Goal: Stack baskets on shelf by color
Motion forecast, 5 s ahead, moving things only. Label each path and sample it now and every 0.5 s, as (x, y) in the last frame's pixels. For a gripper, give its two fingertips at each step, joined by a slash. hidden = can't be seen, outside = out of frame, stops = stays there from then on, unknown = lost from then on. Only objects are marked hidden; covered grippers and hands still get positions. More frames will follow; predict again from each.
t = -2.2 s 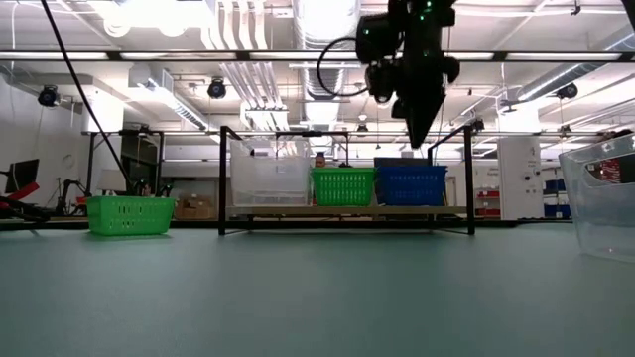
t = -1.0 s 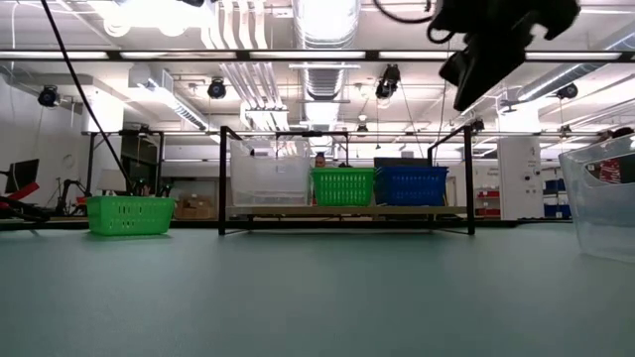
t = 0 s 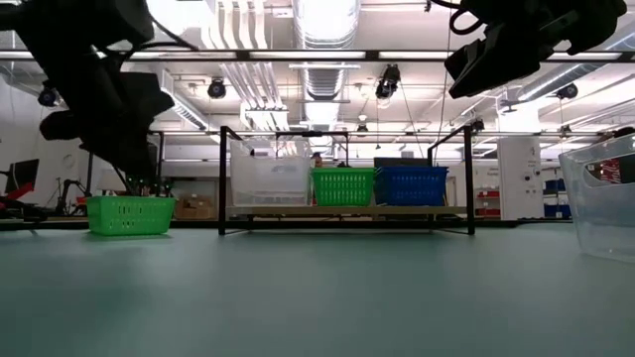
green plastic basket: (130, 215) (130, 215) (130, 215) (134, 214) (258, 183) (270, 204) (278, 216) (278, 216) (290, 200) (319, 161) (355, 101)
robot's left gripper: (143, 175)/(148, 174) (133, 186)/(144, 188) (124, 201)/(134, 208) (140, 210)/(141, 210) (246, 139)/(247, 136) (266, 177)/(269, 170) (274, 5)/outside outside outside outside outside
robot's right gripper: (450, 89)/(450, 89) (449, 88)/(449, 88) (449, 88)/(449, 88) (451, 90)/(450, 90) (455, 96)/(455, 96) (452, 95)/(447, 99) (369, 114)/(361, 120) (276, 154)/(272, 157) (263, 195)/(262, 194) (278, 173)/(278, 173) (354, 46)/(354, 46)

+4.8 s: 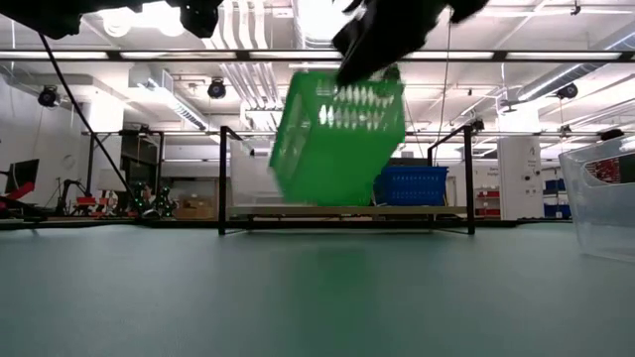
green plastic basket: (337, 137) (360, 100) (352, 141) (347, 155) (344, 168) (344, 178) (344, 182) (344, 182) (351, 182) stops
robot's left gripper: outside outside outside outside outside outside outside outside outside outside (236, 41)/(235, 11)
robot's right gripper: (333, 86)/(333, 86) (358, 51)/(358, 51) (340, 115)/(340, 115) (333, 149)/(333, 148) (332, 149)/(332, 148) (338, 134)/(340, 131) (356, 107)/(355, 106) (343, 155)/(343, 155) (360, 156)/(360, 156) (349, 117)/(349, 117) (420, 53)/(419, 53)

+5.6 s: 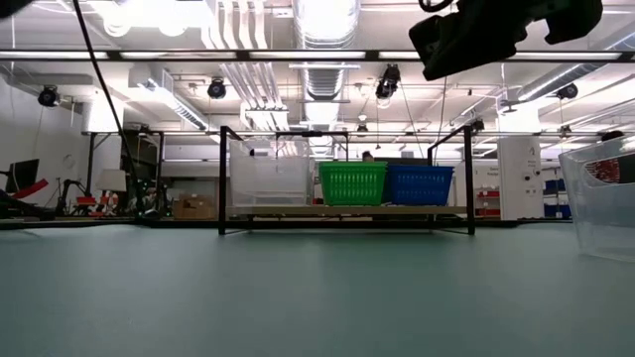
blue plastic basket: hidden (4, 195) (167, 195) (290, 207) (300, 216) (300, 216) (300, 216) (300, 216) (300, 216) (300, 214) (316, 150)
robot's left gripper: outside outside (197, 172)/(198, 171) (304, 169)/(304, 168) (303, 148)/(304, 142) outside outside outside stops
robot's right gripper: (424, 72)/(424, 72) (425, 73)/(424, 73) (445, 95)/(445, 95) (454, 105)/(454, 105) (421, 108)/(421, 108) (340, 120)/(340, 120) (284, 130)/(284, 130) (278, 131)/(277, 132) (273, 206)/(272, 202) (269, 225)/(269, 224) (280, 149)/(279, 149)

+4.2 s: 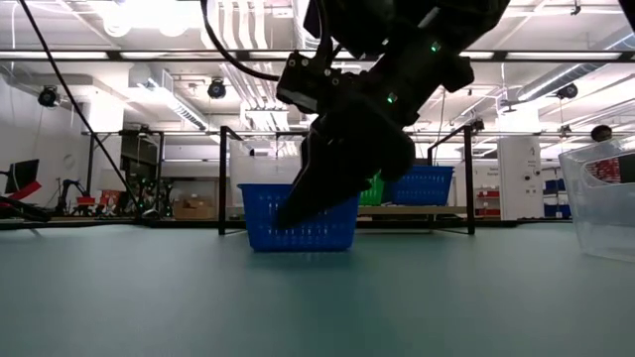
blue plastic basket: (300, 216) (300, 212) (326, 109) (373, 45) (388, 89) (403, 134) (411, 147) (414, 153) (416, 155) (417, 167) (419, 176)
robot's right gripper: (273, 229)/(272, 223) (268, 217)/(268, 217) (302, 88)/(302, 88) (359, 19)/(359, 19) (380, 96)/(380, 96) (391, 126)/(391, 126) (399, 139)/(399, 138) (401, 143)/(401, 143) (404, 144)/(401, 143) (399, 123)/(397, 123) (400, 127)/(400, 127)

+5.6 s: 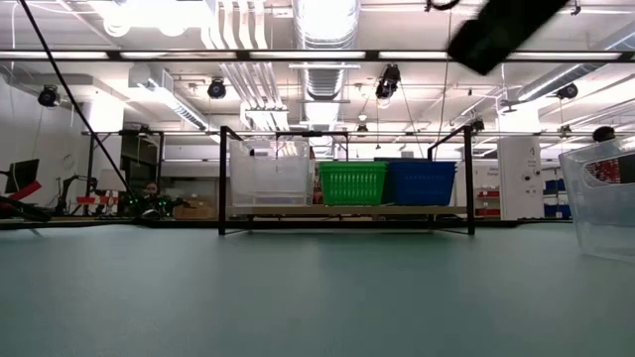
clear plastic bin: (613, 199) (613, 199) (613, 199) (587, 200) (454, 202) (385, 203) (384, 203) (370, 202) (328, 199) (328, 199) (327, 194)
robot's left gripper: outside outside outside outside outside outside outside (281, 151)/(283, 150) (258, 57)/(262, 48) (341, 84)/(349, 76) (357, 140)/(379, 131)
robot's right gripper: (496, 49)/(496, 49) outside outside outside (449, 112)/(447, 115) (453, 114)/(449, 119) (450, 173)/(450, 173) (432, 173)/(432, 173) (461, 137)/(461, 137) (469, 130)/(469, 130) (476, 148)/(476, 148)

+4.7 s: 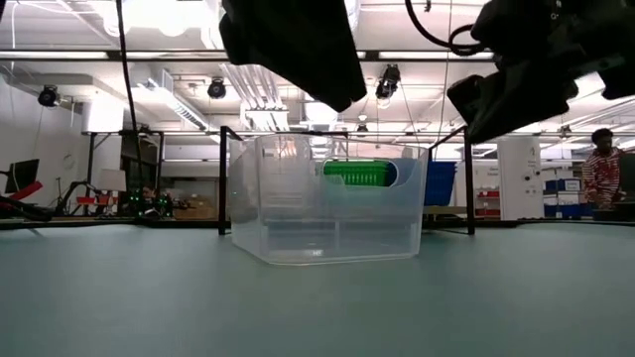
clear plastic bin: (328, 199) (326, 191) (323, 156) (316, 45) (296, 74) (277, 102) (273, 114) (273, 118) (270, 136) (270, 154) (269, 161)
robot's left gripper: (339, 98)/(349, 89) (353, 162)/(372, 157) (362, 101)/(362, 101) outside (286, 47)/(286, 47) (276, 85)/(276, 85) (276, 96)/(276, 96) (275, 98)/(275, 98) (269, 112)/(269, 112) (269, 111)/(269, 112) (276, 85)/(274, 84)
robot's right gripper: (469, 136)/(469, 136) (476, 148)/(476, 148) (480, 154)/(480, 154) (481, 156)/(481, 156) (480, 155)/(480, 155) (475, 149)/(475, 149) (473, 147)/(473, 147) (473, 147)/(473, 147) (474, 147)/(473, 147) (473, 147)/(473, 147) (457, 124)/(457, 124)

